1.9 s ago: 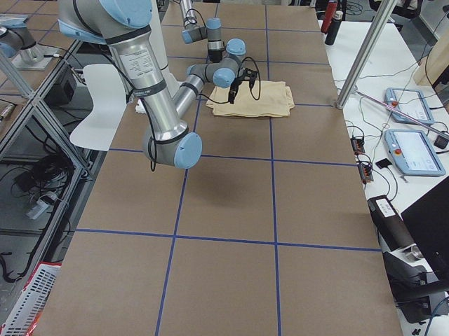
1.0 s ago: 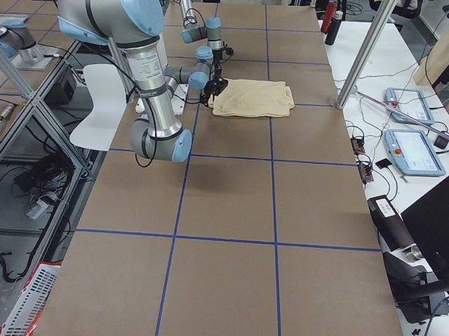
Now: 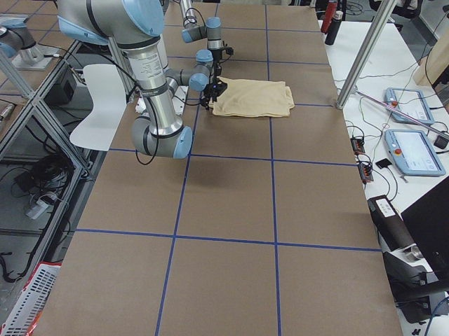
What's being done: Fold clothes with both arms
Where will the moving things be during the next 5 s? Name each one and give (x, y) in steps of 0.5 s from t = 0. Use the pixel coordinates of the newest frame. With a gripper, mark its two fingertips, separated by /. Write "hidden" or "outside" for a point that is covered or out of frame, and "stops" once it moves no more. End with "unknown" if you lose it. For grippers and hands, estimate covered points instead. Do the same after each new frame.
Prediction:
pale yellow shirt: (252, 98) (252, 98) (252, 98) (252, 98) (242, 98) (238, 98) (244, 97) (248, 96) (253, 95) stops
robot's left gripper: (218, 83)/(218, 83) (218, 83)/(218, 83) (218, 83)/(218, 83) (217, 82)/(217, 82) (207, 81)/(207, 81) (199, 77)/(199, 77) (213, 70)/(213, 70) (237, 63)/(237, 63) (256, 66)/(256, 66) (262, 70)/(262, 70) (264, 74)/(264, 74)
robot's right gripper: (216, 101)/(207, 109) (216, 103)/(210, 109) (214, 106)/(214, 106) (213, 102)/(213, 103) (205, 100)/(204, 100) (201, 98)/(201, 99) (230, 92)/(230, 92) (251, 87)/(251, 87) (264, 87)/(263, 87) (272, 92)/(272, 92) (275, 97)/(275, 97)

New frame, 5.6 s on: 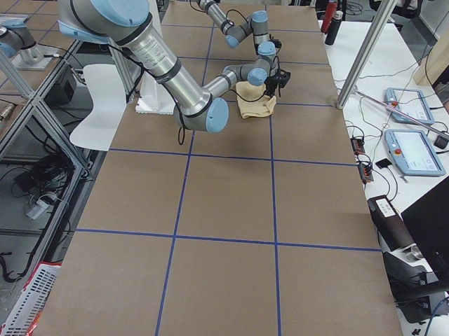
robot's left gripper: (264, 77)/(265, 77) (264, 77)/(266, 78) (266, 68)/(272, 71) (268, 59)/(273, 61) (269, 54)/(274, 56) (268, 51)/(273, 53) (268, 50)/(272, 52) (269, 48)/(273, 51) (274, 39)/(278, 41) (281, 30)/(284, 34) (282, 25)/(285, 30)
robot's right gripper: (273, 97)/(272, 98) (273, 98)/(272, 100) (279, 94)/(274, 104) (271, 89)/(267, 101) (262, 86)/(261, 98) (262, 90)/(265, 100) (272, 88)/(275, 98) (284, 88)/(287, 97) (290, 90)/(293, 100) (295, 101)/(296, 113) (299, 126)/(298, 140)

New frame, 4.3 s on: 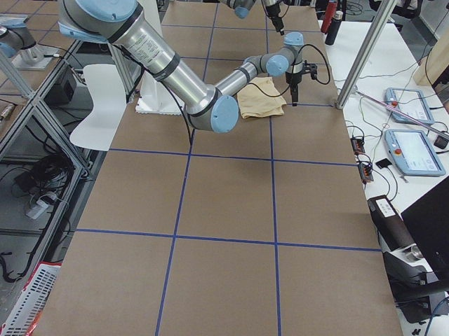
robot's left gripper: (278, 33)/(282, 36) (281, 28)/(285, 32) (283, 19)/(285, 24) outside/(281, 6) outside outside outside outside stops
robot's right gripper: (293, 95)/(294, 106) (297, 112)/(297, 125) (301, 143)/(303, 159) (289, 181)/(296, 201) (266, 210)/(273, 233) (254, 207)/(258, 231) (235, 208)/(237, 232) (233, 215)/(234, 239) (233, 217)/(234, 241) (234, 216)/(234, 240) (236, 212)/(237, 237)

